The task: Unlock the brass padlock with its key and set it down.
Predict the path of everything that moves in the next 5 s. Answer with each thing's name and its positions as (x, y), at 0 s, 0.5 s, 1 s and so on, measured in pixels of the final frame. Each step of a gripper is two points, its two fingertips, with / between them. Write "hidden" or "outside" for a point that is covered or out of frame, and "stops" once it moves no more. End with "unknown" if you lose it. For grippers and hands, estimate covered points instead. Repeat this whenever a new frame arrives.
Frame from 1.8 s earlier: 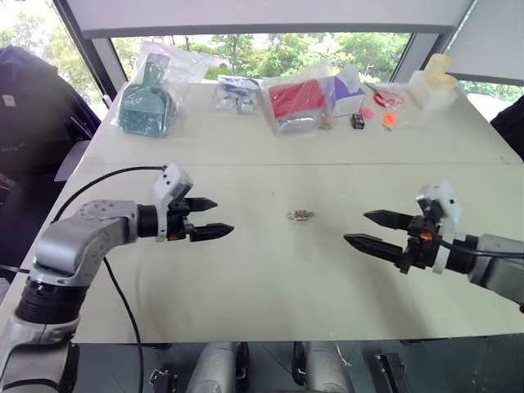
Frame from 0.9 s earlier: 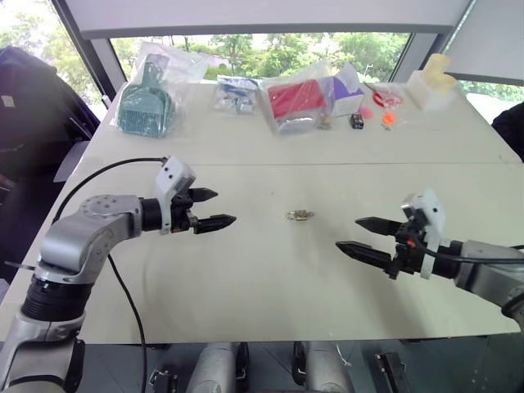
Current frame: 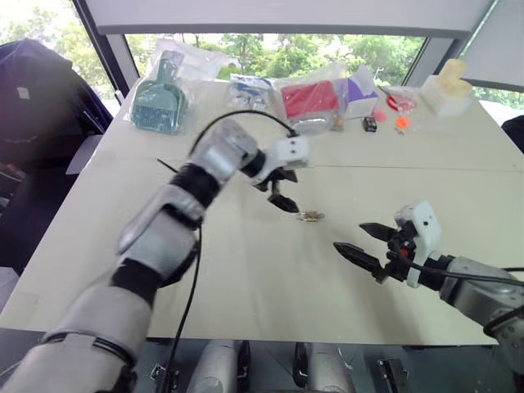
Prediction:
brass padlock with key: (310, 216) (309, 216) (295, 212) (282, 207) (277, 206) (277, 206) (278, 207) (276, 199) (298, 172) (310, 159) (309, 154)
left gripper: (298, 182)/(299, 211) (310, 204)/(314, 231) (293, 202)/(299, 229) (276, 200)/(284, 227) (272, 199)/(278, 225) (277, 199)/(279, 221) (282, 199)/(281, 218) (281, 197)/(280, 207) (303, 167)/(302, 180) (316, 151)/(316, 166) (316, 147)/(315, 162)
right gripper: (359, 225)/(333, 243) (369, 223)/(339, 237) (364, 219)/(335, 231) (359, 214)/(331, 225) (357, 213)/(330, 223) (357, 215)/(329, 225) (356, 218)/(328, 227) (348, 209)/(321, 218) (339, 175)/(317, 182) (330, 155)/(319, 159) (322, 151)/(318, 153)

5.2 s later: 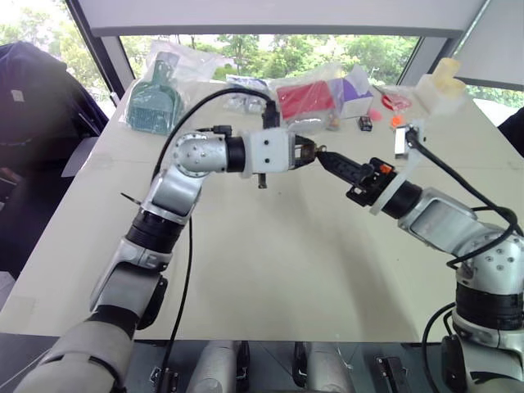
left gripper: (315, 145)/(314, 160) (312, 142)/(309, 157) (308, 138)/(305, 154) (313, 144)/(310, 158) (314, 141)/(309, 157) (321, 140)/(314, 158) (319, 140)/(313, 163) (282, 126)/(293, 170) (284, 126)/(299, 160) (292, 123)/(299, 160) (287, 108)/(303, 141)
right gripper: (320, 151)/(316, 153) (317, 147)/(313, 148) (313, 143)/(311, 144) (322, 149)/(317, 137) (321, 149)/(318, 146) (314, 153)/(308, 153) (309, 155)/(304, 153) (311, 156)/(308, 156) (307, 156)/(304, 155) (300, 165)/(296, 164) (302, 164)/(298, 162)

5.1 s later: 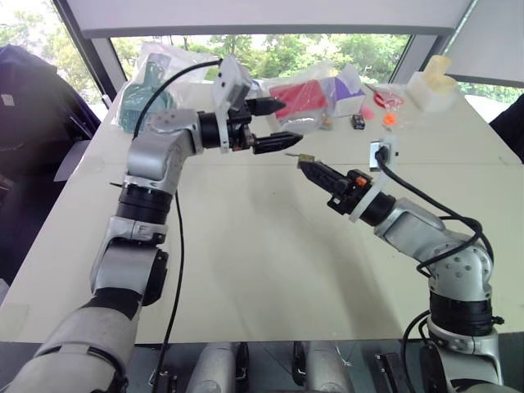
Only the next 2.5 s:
brass padlock with key: (305, 160) (303, 158) (302, 157) (302, 156) (303, 162) (302, 205)
left gripper: (287, 105)/(304, 137) (280, 123)/(295, 153) (280, 131)/(293, 162) (290, 125)/(298, 158) (282, 134)/(292, 167) (261, 193)/(270, 226)
right gripper: (302, 164)/(299, 162) (301, 161)/(298, 160) (300, 160)/(297, 159) (300, 160)/(296, 159) (301, 168)/(298, 168) (305, 206)/(300, 208)

